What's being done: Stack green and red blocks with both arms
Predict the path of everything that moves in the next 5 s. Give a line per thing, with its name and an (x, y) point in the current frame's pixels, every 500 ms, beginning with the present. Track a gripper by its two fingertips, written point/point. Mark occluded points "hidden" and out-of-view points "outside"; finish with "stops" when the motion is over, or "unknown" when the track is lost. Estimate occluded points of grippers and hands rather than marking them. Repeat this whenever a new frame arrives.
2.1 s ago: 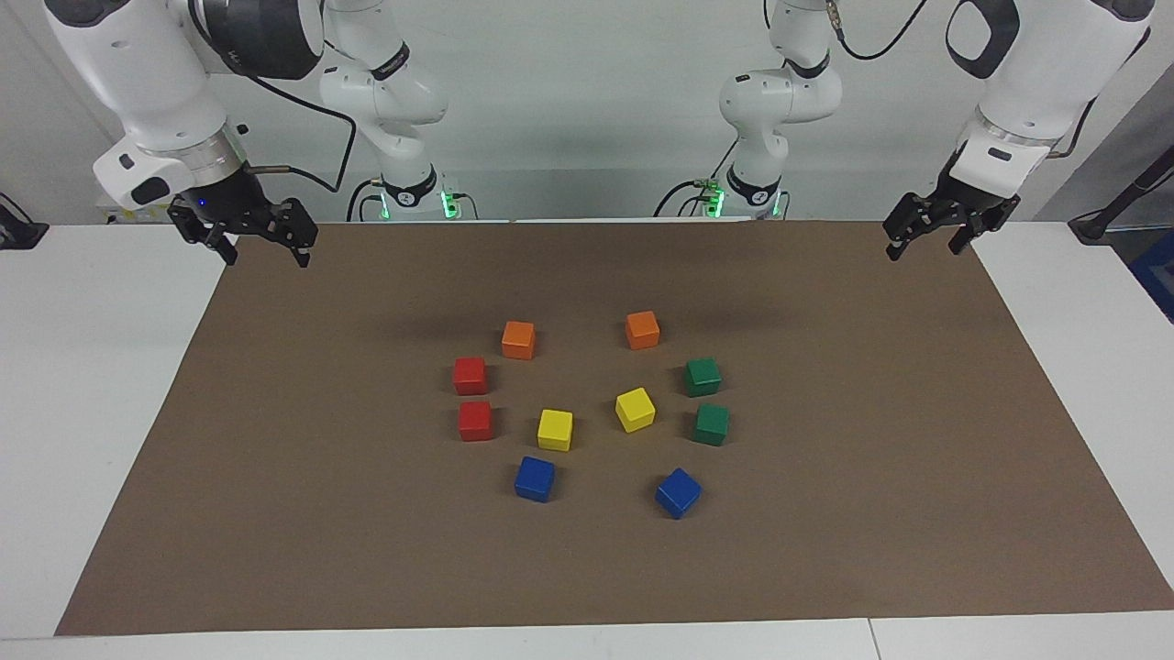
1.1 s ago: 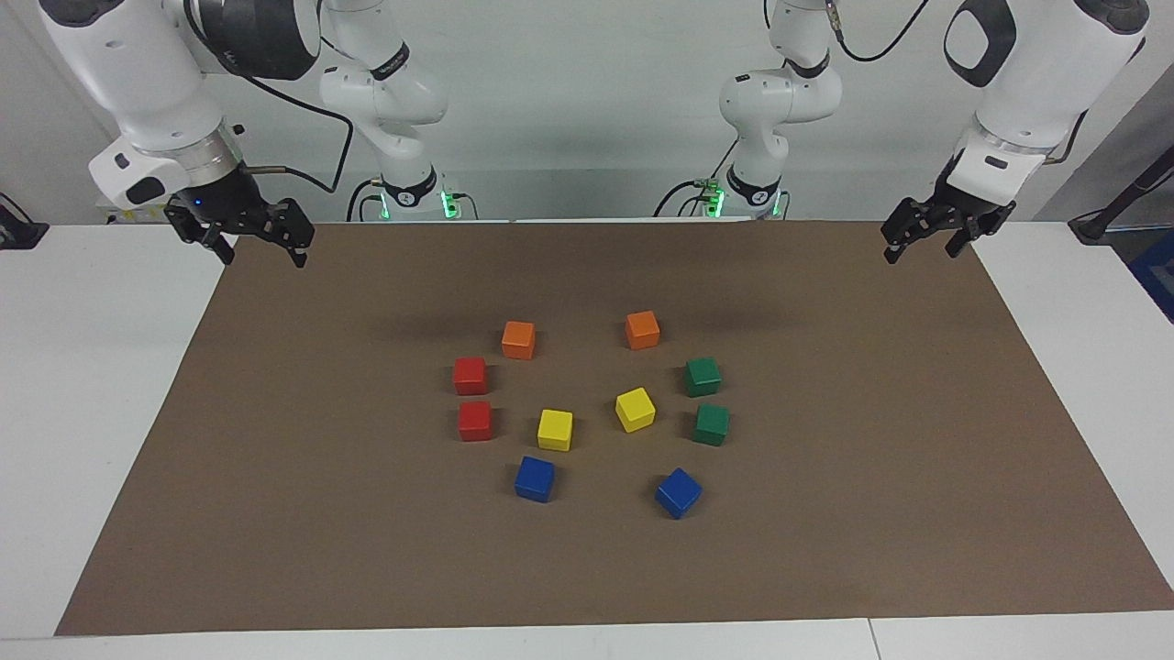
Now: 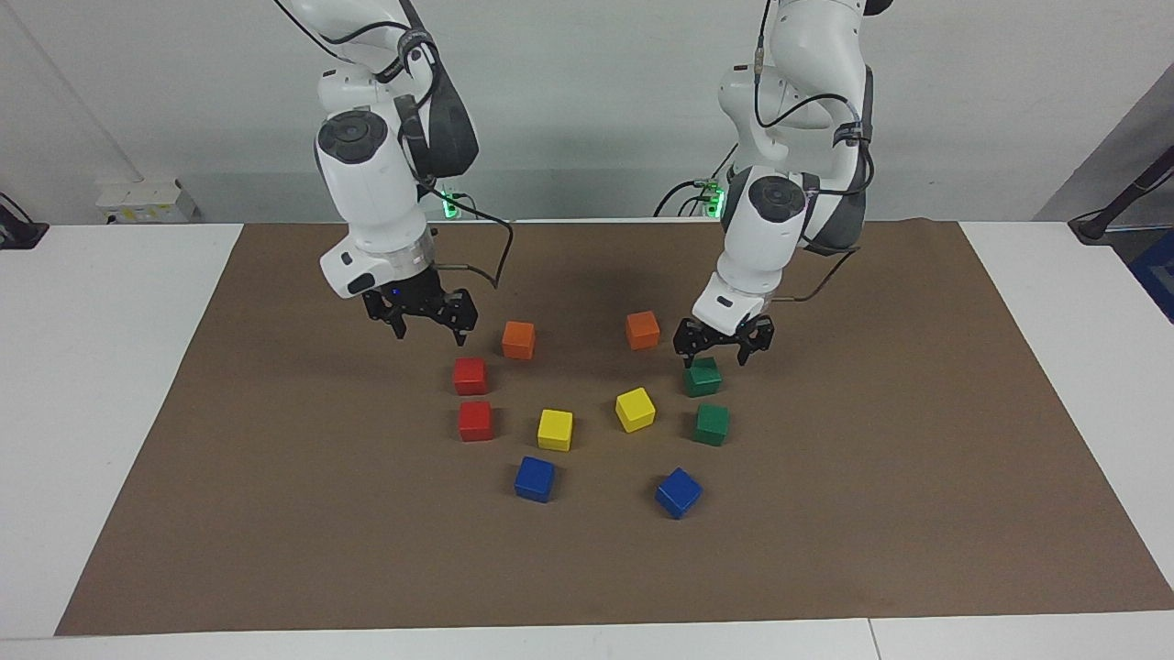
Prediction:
red block: (470, 376) (470, 376) (470, 376) (470, 376) (466, 379) (351, 390) (329, 394) (325, 393) stops
green block: (703, 376) (703, 376) (703, 376) (704, 377) (779, 376) (907, 359) (915, 366) stops
robot's left gripper: (692, 364)/(741, 362) (686, 385)/(733, 381) (686, 393)/(728, 386) (690, 395)/(716, 391) (748, 394)/(774, 389) (906, 370)/(933, 367) (901, 380)/(927, 378) (900, 382)/(926, 380) (914, 377)/(964, 376) (814, 401)/(866, 395) (717, 419)/(771, 422)
robot's right gripper: (403, 334)/(458, 341) (438, 373)/(489, 379) (448, 375)/(496, 381) (449, 374)/(496, 379) (457, 375)/(484, 377) (341, 388)/(374, 385) (315, 392)/(346, 387) (311, 389)/(342, 385) stops

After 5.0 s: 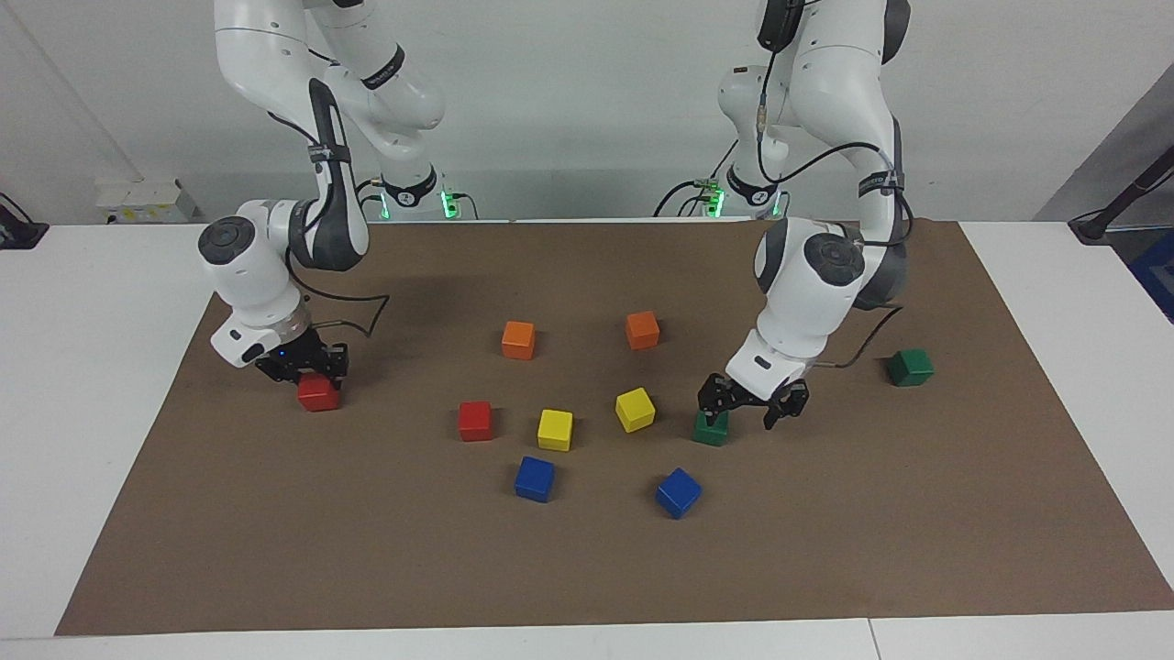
red block: (475, 422) (475, 422) (475, 422) (475, 422) (475, 422) (475, 422) (475, 422) (475, 422) (475, 422) (468, 422) (443, 418)
green block: (710, 425) (710, 425) (710, 425) (710, 425) (715, 427) (743, 427) (844, 394) (921, 361) (937, 353) stops
robot's left gripper: (715, 422)/(768, 425) (706, 433)/(759, 441) (686, 427)/(736, 437) (688, 426)/(735, 435) (699, 425)/(728, 431) (735, 428)/(766, 432) (856, 382)/(886, 383) (923, 351)/(953, 352) (917, 353)/(946, 353) stops
robot's right gripper: (305, 389)/(335, 387) (306, 389)/(335, 387) (300, 388)/(339, 385) (272, 378)/(328, 374) (331, 370)/(394, 369) (432, 395)/(489, 397) (440, 408)/(494, 411) (448, 410)/(499, 411) (447, 414)/(497, 415) (444, 420)/(484, 422) (420, 414)/(451, 416)

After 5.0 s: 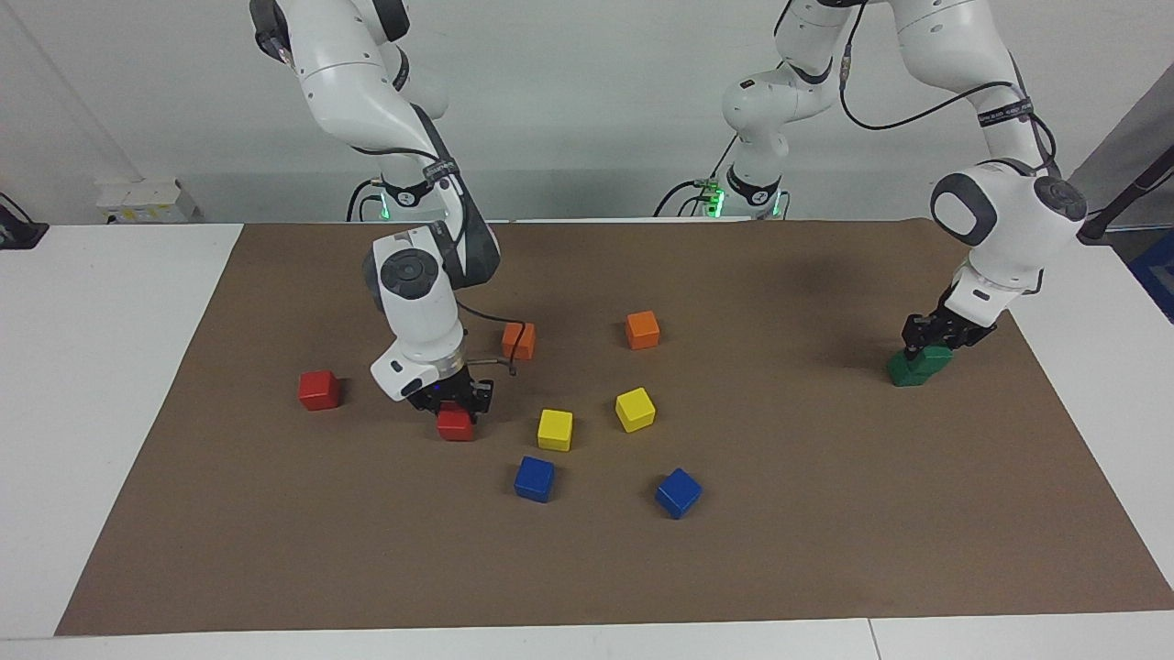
red block: (455, 422) (302, 378) (254, 379) (285, 375) (295, 373) (298, 376) stops
robot's left gripper: (914, 358)/(941, 357) (914, 360)/(941, 358) (912, 360)/(942, 359) (900, 358)/(946, 356) (923, 356)/(974, 356) (951, 314)/(1008, 314) (945, 278)/(1001, 275) (933, 277)/(987, 273) (905, 273)/(962, 269) (901, 265)/(958, 262) (900, 264)/(959, 260)
robot's right gripper: (427, 416)/(457, 417) (287, 375)/(324, 373) (249, 381)/(284, 376) (280, 373)/(312, 368) (286, 372)/(317, 369) (287, 377)/(318, 374) stops

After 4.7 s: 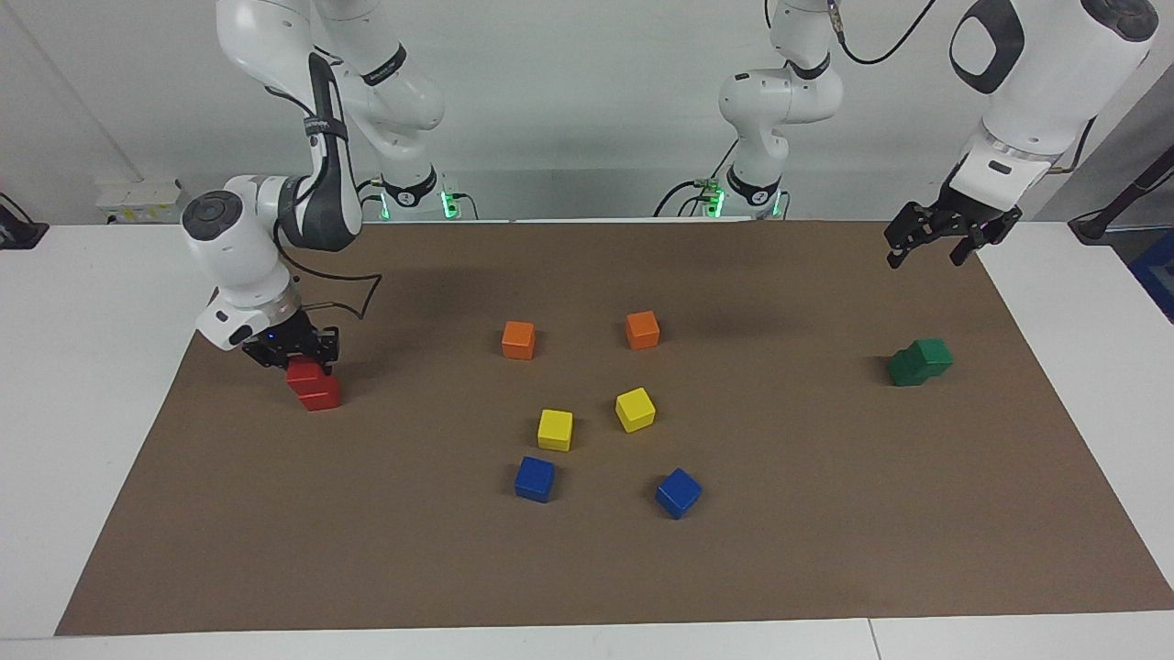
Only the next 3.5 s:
robot's right gripper: (295, 375)/(326, 373) (295, 375)/(326, 373) (279, 376)/(333, 372) (278, 376)/(333, 373) (276, 333)/(338, 332) (261, 258)/(328, 258) stops

